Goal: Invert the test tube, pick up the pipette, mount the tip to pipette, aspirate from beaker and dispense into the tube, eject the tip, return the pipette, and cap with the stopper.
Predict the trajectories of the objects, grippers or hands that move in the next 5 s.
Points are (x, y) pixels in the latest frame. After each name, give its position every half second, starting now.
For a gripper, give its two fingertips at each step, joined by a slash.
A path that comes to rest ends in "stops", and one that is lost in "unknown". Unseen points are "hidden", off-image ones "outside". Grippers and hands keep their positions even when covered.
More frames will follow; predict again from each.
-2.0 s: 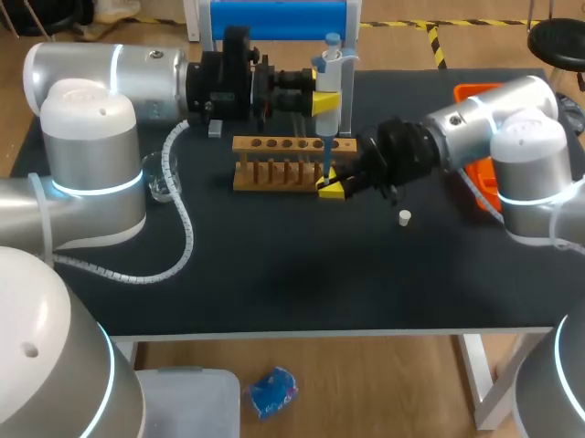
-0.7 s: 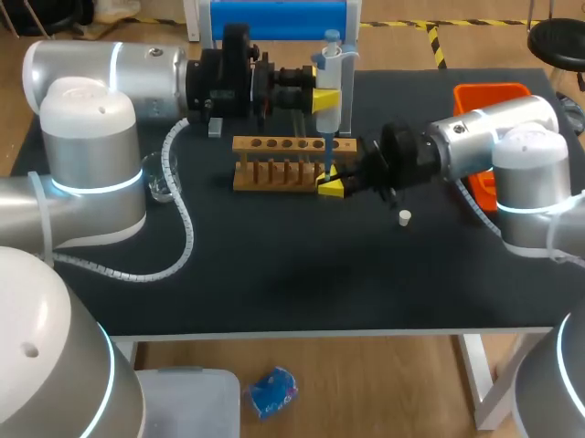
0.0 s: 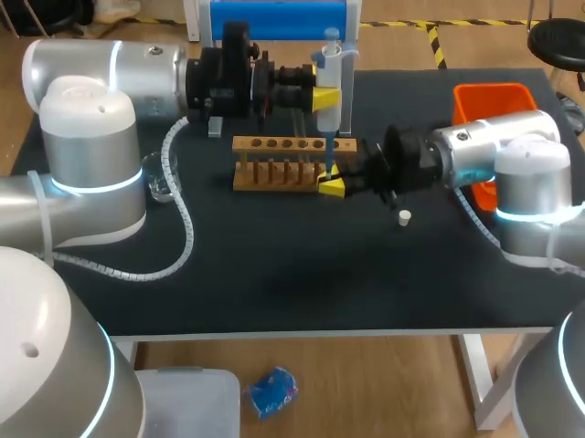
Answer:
white and blue pipette: (329, 95) (329, 94) (329, 93) (330, 91) (330, 93) (322, 95) (296, 91) (265, 92) (224, 82) (156, 75) (124, 75)
translucent blue pipette tip: (327, 186) (326, 183) (327, 181) (327, 179) (326, 179) (318, 181) (296, 177) (269, 179) (234, 168) (177, 159) (152, 158)
robot's left gripper: (339, 82)/(340, 92) (339, 81)/(340, 92) (339, 81)/(340, 91) (339, 79)/(340, 89) (339, 78)/(340, 89) (338, 85)/(339, 96) (295, 74)/(297, 84) (278, 80)/(280, 90) (229, 60)/(232, 69) (146, 54)/(151, 63) (124, 56)/(129, 64)
robot's right gripper: (315, 187)/(314, 184) (315, 186)/(314, 183) (315, 184)/(314, 181) (316, 180)/(315, 177) (315, 178)/(314, 176) (333, 211)/(322, 187) (373, 225)/(354, 189) (374, 225)/(355, 189) (339, 228)/(329, 190) (284, 245)/(287, 204) (250, 251)/(258, 211)

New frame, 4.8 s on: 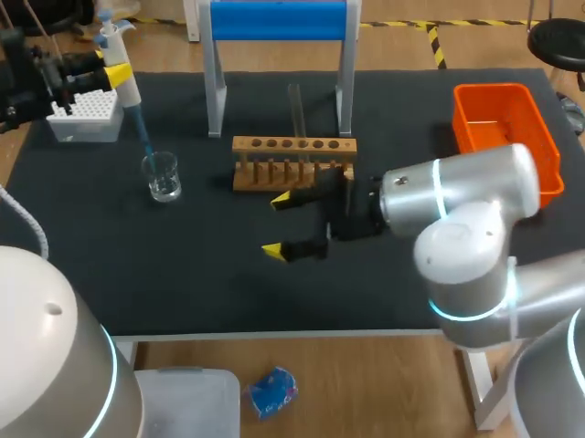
white and blue pipette: (124, 77) (123, 73) (122, 69) (126, 77) (131, 86) (135, 96) (139, 107) (141, 112) stops
translucent blue pipette tip: (152, 160) (151, 156) (151, 153) (153, 157) (155, 163) (158, 170) (161, 177) stops
robot's left gripper: (124, 57)/(129, 65) (122, 55)/(127, 63) (122, 49)/(126, 57) (125, 56)/(130, 64) (132, 67)/(136, 75) (136, 77)/(141, 85) (138, 88)/(143, 96) (140, 93)/(145, 101) stops
robot's right gripper: (262, 249)/(269, 209) (242, 251)/(251, 212) (225, 245)/(238, 209) (210, 237)/(226, 203) (204, 237)/(220, 203) (204, 237)/(220, 203) (204, 237)/(220, 203) (204, 237)/(220, 203) (204, 237)/(220, 203) (204, 238)/(220, 203) (219, 243)/(232, 204)

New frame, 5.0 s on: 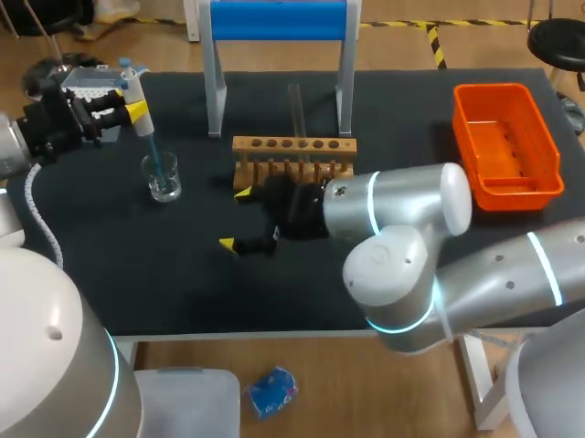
robot's right gripper: (219, 243)/(232, 204) (235, 207)/(247, 167) (236, 152)/(245, 111) (214, 108)/(215, 84) (171, 73)/(171, 72) (152, 65)/(152, 65) (155, 64)/(155, 64) (131, 50)/(131, 50) (120, 53)/(120, 53) (116, 58)/(116, 58) (116, 60)/(116, 60)

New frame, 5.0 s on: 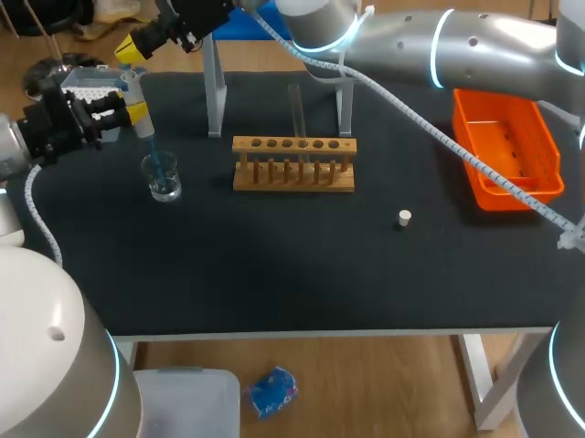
robot's right gripper: (116, 60)/(116, 60) (119, 64)/(119, 64) (122, 70)/(122, 70) (120, 69)/(120, 69) (113, 54)/(113, 54) (127, 45)/(124, 39) (191, 66)/(183, 33) (207, 76)/(201, 36) (236, 70)/(233, 30) (284, 68)/(284, 28) (319, 81)/(321, 42)

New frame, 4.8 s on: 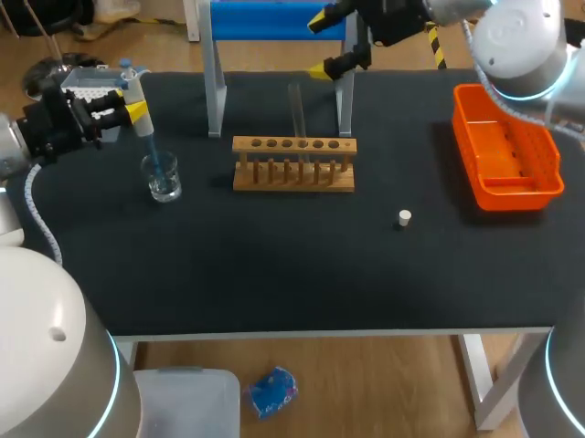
white and blue pipette: (141, 113) (141, 113) (141, 113) (140, 111) (140, 109) (139, 106) (138, 96) (136, 81) (130, 16) (173, 5) (260, 8)
translucent blue pipette tip: (162, 181) (162, 181) (162, 181) (162, 180) (162, 178) (162, 176) (161, 170) (159, 160) (146, 99) (179, 41) (261, 43)
robot's left gripper: (140, 95)/(145, 102) (140, 95)/(145, 102) (140, 95)/(145, 102) (140, 95)/(145, 102) (140, 95)/(145, 102) (138, 86)/(143, 94) (138, 76)/(143, 84) (136, 60)/(141, 68) outside/(137, 4) outside outside
robot's right gripper: (307, 73)/(307, 34) (328, 96)/(329, 60) (323, 106)/(322, 73) (319, 114)/(315, 83) stops

